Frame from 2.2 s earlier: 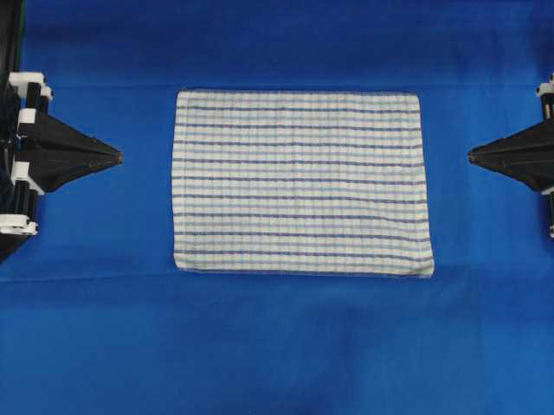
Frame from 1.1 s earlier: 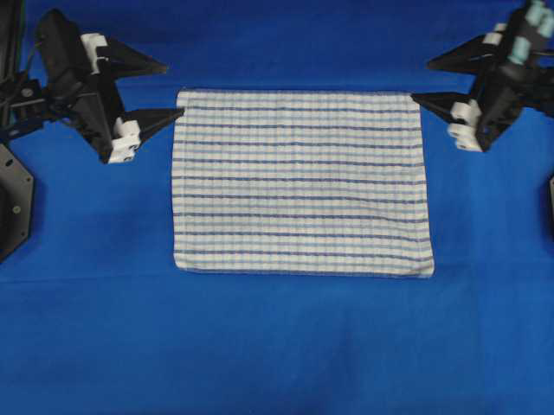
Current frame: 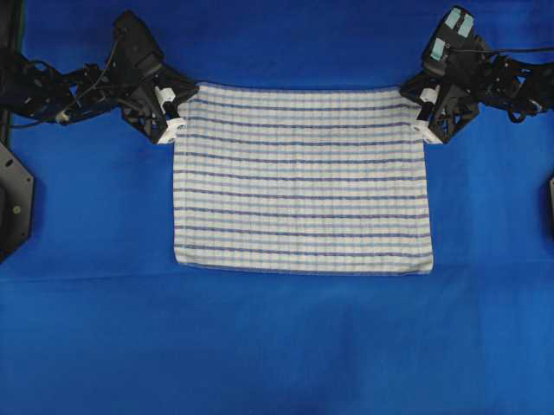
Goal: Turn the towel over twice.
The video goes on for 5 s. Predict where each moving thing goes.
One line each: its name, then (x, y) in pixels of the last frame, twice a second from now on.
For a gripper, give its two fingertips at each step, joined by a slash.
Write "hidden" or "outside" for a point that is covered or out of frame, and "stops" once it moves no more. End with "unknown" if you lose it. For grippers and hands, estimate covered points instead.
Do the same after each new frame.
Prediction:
blue-striped white towel: (301, 179) (303, 155) (303, 58) (305, 16) (307, 42) (307, 125) (303, 168) (302, 173) (301, 179) stops
robot's left gripper: (189, 89)/(192, 92) (195, 64)/(198, 68) outside outside outside (194, 152)/(194, 158) (193, 233)/(192, 239) (194, 242)/(193, 247) (197, 221)/(189, 268) (204, 213)/(195, 264) (181, 179)/(171, 237)
robot's right gripper: (403, 98)/(411, 85) (408, 62)/(417, 48) outside outside (453, 25)/(462, 4) (436, 162)/(438, 142) (421, 242)/(421, 223) (414, 251)/(414, 234) (405, 270)/(408, 218) (413, 254)/(410, 197) (441, 227)/(434, 161)

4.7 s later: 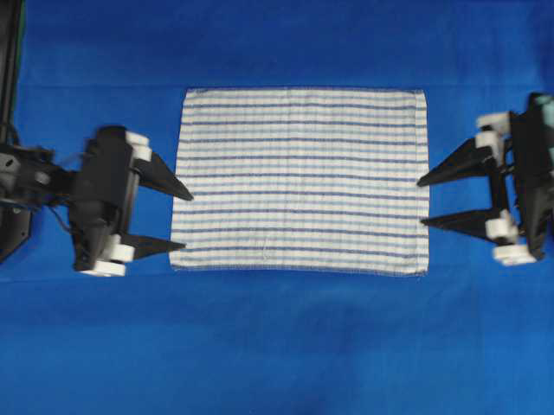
blue-striped white towel: (301, 181) (301, 181) (301, 181) (301, 181) (301, 181) (301, 178) (304, 154) (305, 76) (304, 38) (304, 23) (307, 98)
robot's left gripper: (199, 197)/(190, 252) (176, 176)/(166, 235) (195, 105)/(201, 158) (203, 72)/(217, 116) (200, 75)/(216, 112) (203, 96)/(205, 100) (207, 67)/(209, 72) outside outside outside (198, 101)/(199, 107)
robot's right gripper: (426, 235)/(421, 174) (437, 223)/(431, 159) (420, 134)/(434, 77) (404, 110)/(426, 67) (399, 123)/(419, 84) (405, 109)/(412, 96) (410, 81)/(418, 68) outside outside outside (438, 115)/(444, 97)

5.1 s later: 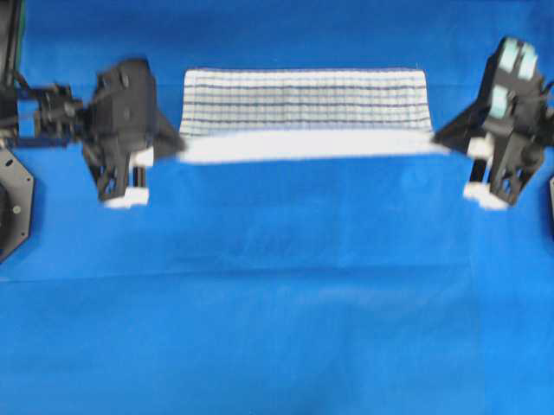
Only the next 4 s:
blue-striped white towel: (307, 116) (307, 155) (304, 176) (304, 182) (304, 188) stops
robot's left gripper: (194, 137)/(195, 144) (200, 225)/(199, 231) (198, 257)/(197, 262) (205, 244)/(197, 276) (211, 242)/(202, 279) (210, 215)/(201, 258) (206, 180)/(201, 224) (142, 122)/(140, 170) (80, 122)/(80, 167)
robot's right gripper: (436, 143)/(441, 125) (425, 227)/(428, 210) (417, 259)/(419, 243) (413, 268)/(416, 237) (413, 271)/(418, 219) (422, 239)/(424, 179) (429, 215)/(433, 153) (498, 147)/(511, 84) (531, 150)/(541, 94)

